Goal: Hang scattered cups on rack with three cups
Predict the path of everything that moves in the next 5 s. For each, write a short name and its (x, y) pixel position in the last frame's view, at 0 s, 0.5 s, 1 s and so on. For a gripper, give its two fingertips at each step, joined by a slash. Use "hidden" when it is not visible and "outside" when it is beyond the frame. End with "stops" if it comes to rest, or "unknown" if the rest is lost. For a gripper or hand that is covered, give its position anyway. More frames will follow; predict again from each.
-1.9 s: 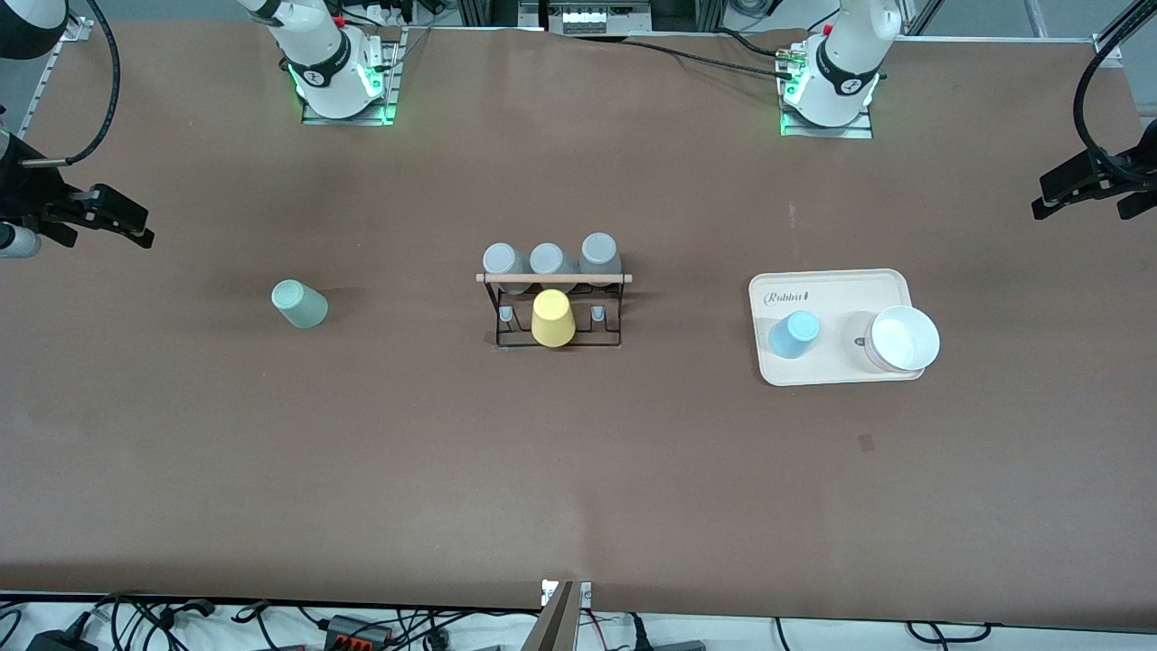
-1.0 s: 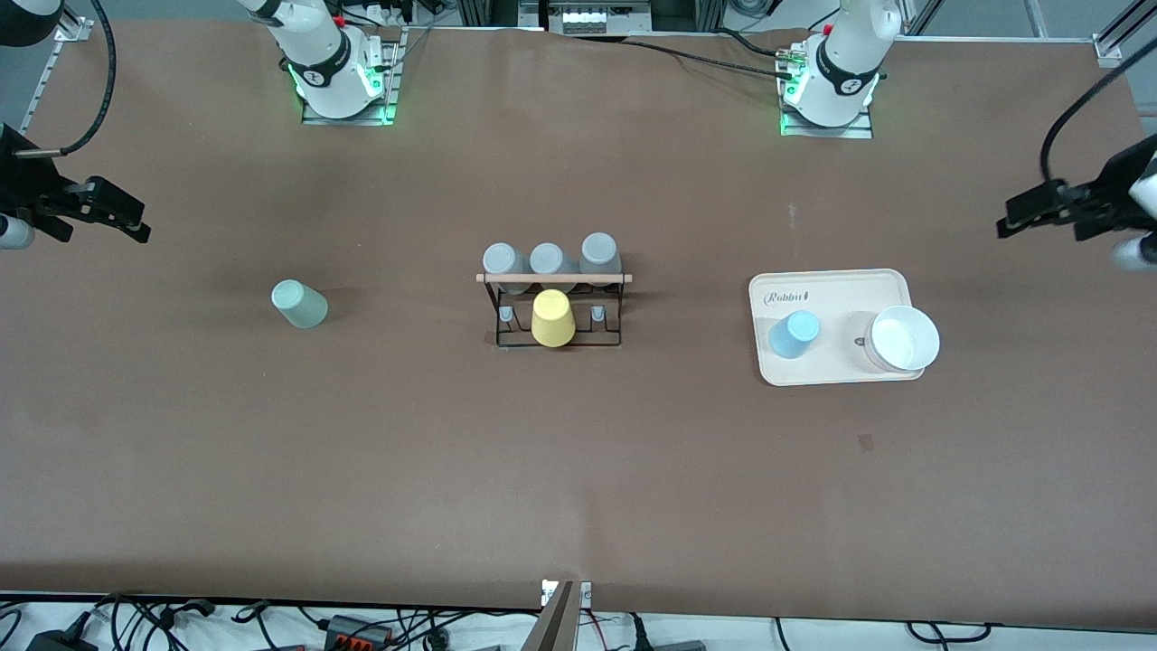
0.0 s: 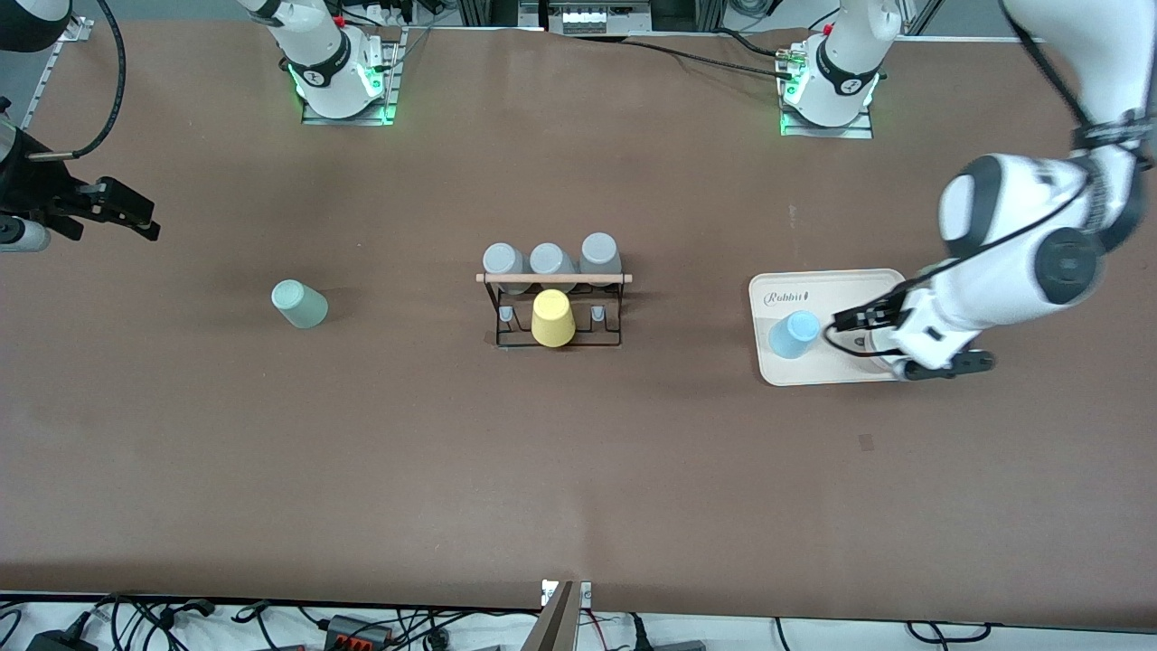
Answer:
light blue cup: (794, 335) (794, 335) (794, 335) (781, 335) (746, 337) (711, 339) (641, 331) (597, 325) (598, 322) hidden hidden
robot's left gripper: (837, 326)/(890, 319) (781, 324)/(828, 316) (779, 324)/(824, 316) (784, 325)/(815, 320) (797, 337)/(831, 330) (717, 330)/(752, 316) (603, 310)/(636, 294) (578, 311)/(610, 295) (579, 312)/(609, 296) (578, 314)/(610, 297) (583, 324)/(627, 299)

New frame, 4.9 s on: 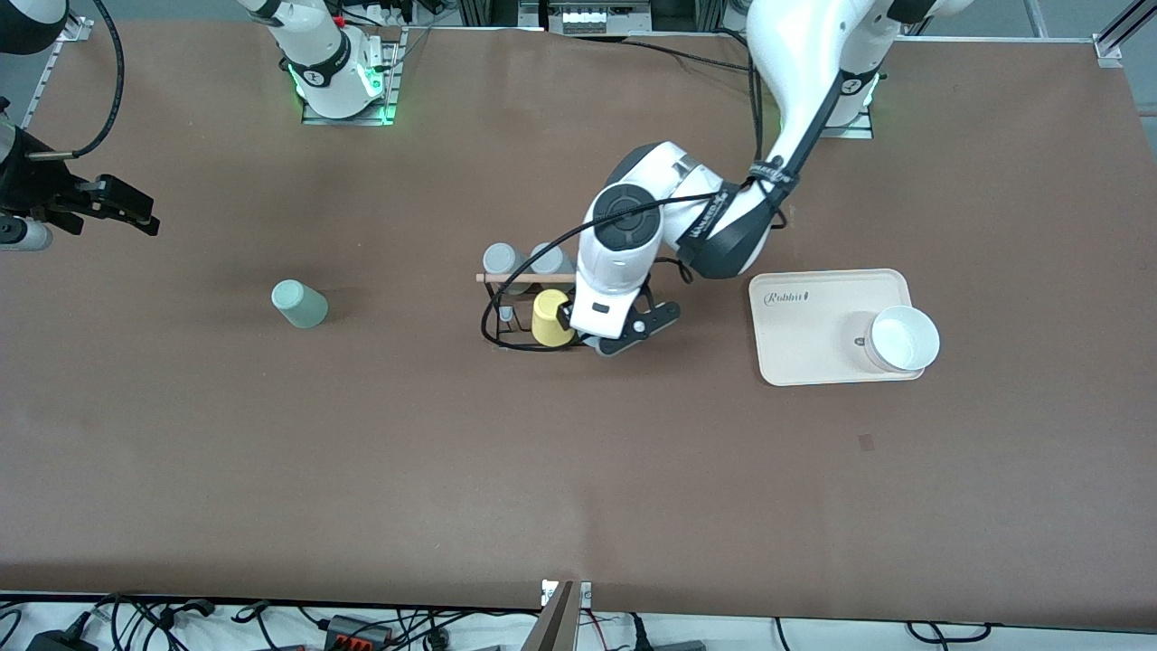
mint green cup: (298, 304) (298, 304) (298, 304) (298, 304) (298, 304) (298, 304) (298, 304) (298, 304) (298, 304) (337, 308) (384, 313)
robot's left gripper: (577, 322)/(620, 298) (708, 337)/(757, 309) (859, 320)/(918, 298) (969, 239)/(1039, 235) (995, 205)/(1070, 206) (1018, 187)/(1098, 187) (1013, 196)/(1092, 197) (1003, 202)/(1079, 203) stops
robot's right gripper: (83, 228)/(153, 229) (84, 232)/(153, 234) (97, 250)/(166, 250) (126, 273)/(190, 273) (153, 292)/(215, 290) (216, 311)/(270, 309) (253, 317)/(302, 314) (266, 307)/(312, 307) (269, 300)/(316, 301) (272, 309)/(306, 308) (309, 317)/(347, 315)

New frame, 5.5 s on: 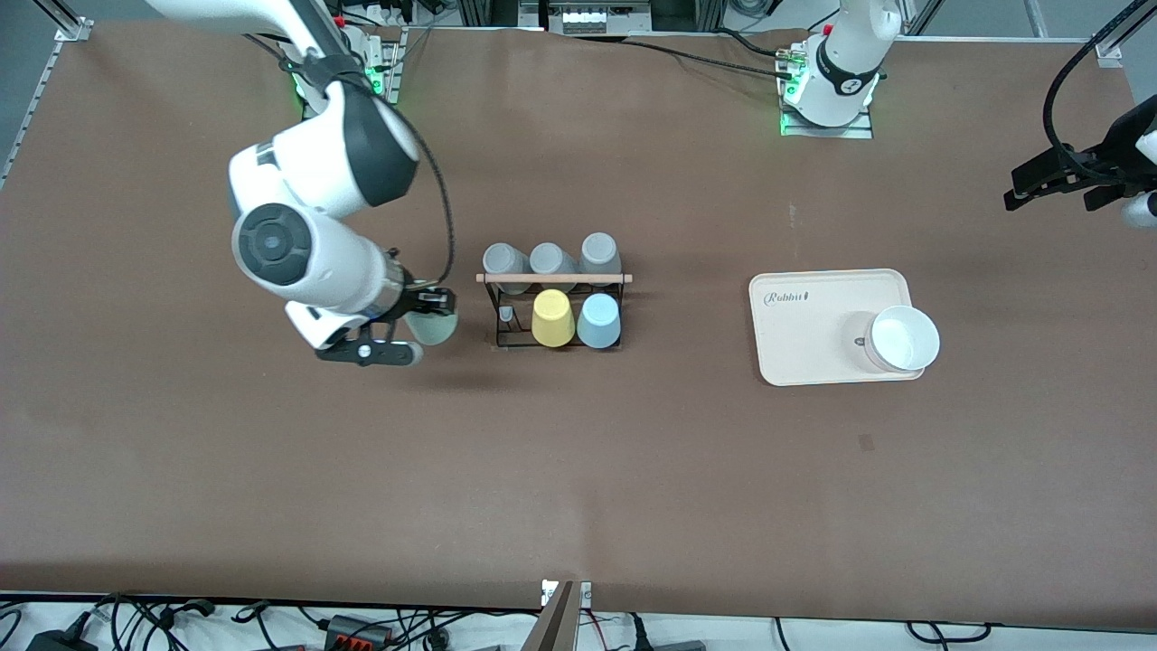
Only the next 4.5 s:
mint green cup: (428, 318) (488, 316) (507, 316) (509, 322) stops
robot's right gripper: (403, 307)/(442, 310) (469, 299)/(507, 306) (482, 301)/(519, 309) (486, 310)/(521, 320) (474, 313)/(524, 329) (396, 315)/(452, 337) (231, 336)/(291, 355) (57, 321)/(125, 329) (46, 305)/(120, 310) (76, 256)/(146, 259)

